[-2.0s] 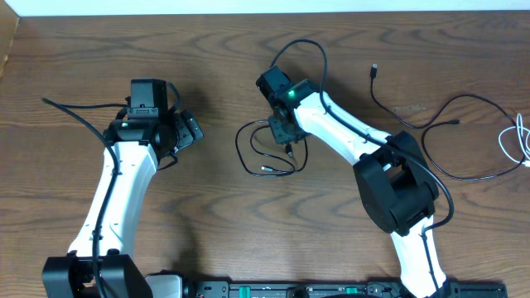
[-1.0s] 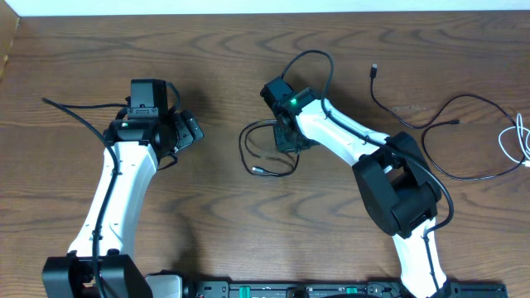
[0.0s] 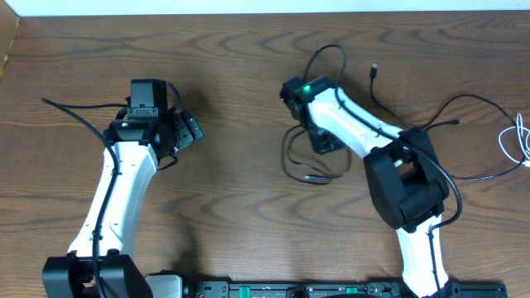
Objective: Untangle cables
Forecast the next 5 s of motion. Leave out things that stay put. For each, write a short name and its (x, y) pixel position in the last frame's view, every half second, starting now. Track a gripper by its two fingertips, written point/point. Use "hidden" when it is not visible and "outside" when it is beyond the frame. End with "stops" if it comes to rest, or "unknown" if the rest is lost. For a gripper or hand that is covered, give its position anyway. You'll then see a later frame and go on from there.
short black coiled cable: (315, 156) (366, 136) (416, 130) (441, 132) stops
robot's right gripper: (349, 143)/(349, 143) (399, 128)/(399, 128) (453, 133)/(453, 133) (472, 143)/(475, 145) (451, 132)/(476, 144) (430, 119)/(457, 131) (441, 97)/(478, 113) (414, 73)/(447, 88) (408, 72)/(441, 88) stops

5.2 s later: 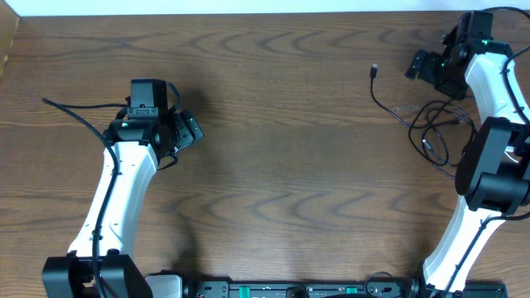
robot's left gripper: (156, 147)/(192, 129) (160, 153)/(195, 135) (161, 154)/(196, 137) (158, 150)/(193, 132) (158, 150)/(193, 132) (158, 150)/(193, 132) (148, 143)/(185, 124) (151, 161)/(186, 143) (156, 186)/(189, 169) (154, 206)/(185, 186) (147, 180)/(184, 167)

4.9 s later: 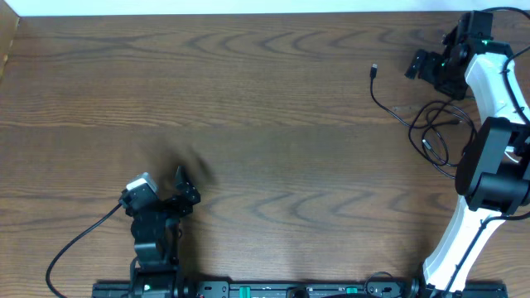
robot's left gripper: (147, 185)/(182, 169) (143, 173)/(184, 164) stops
robot's right gripper: (408, 72)/(441, 87) (408, 72)/(441, 88) (408, 72)/(441, 88) (408, 72)/(441, 88) (408, 72)/(441, 88) (408, 72)/(441, 88) (408, 72)/(441, 88) (408, 72)/(441, 88) (408, 72)/(441, 88) (441, 32)/(480, 50) (522, 20)/outside

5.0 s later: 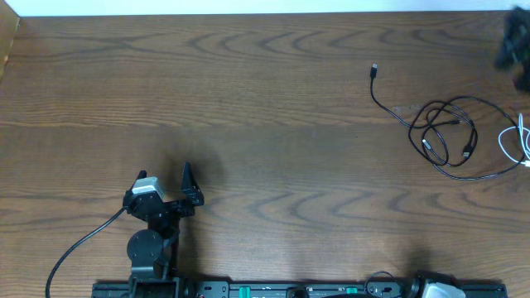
robot's right gripper: (522, 20)/outside (501, 175)/outside (472, 147)/outside (448, 141)/(499, 146) (432, 153)/(479, 157) (417, 162)/(458, 169) (417, 162)/(458, 169) (393, 172)/(441, 159) (391, 174)/(439, 158) (409, 165)/(456, 165) (403, 165)/(450, 164)

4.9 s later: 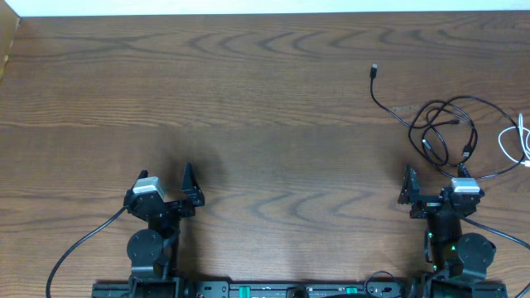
robot's right gripper: (409, 165)/(456, 165) (386, 169)/(431, 162) stops

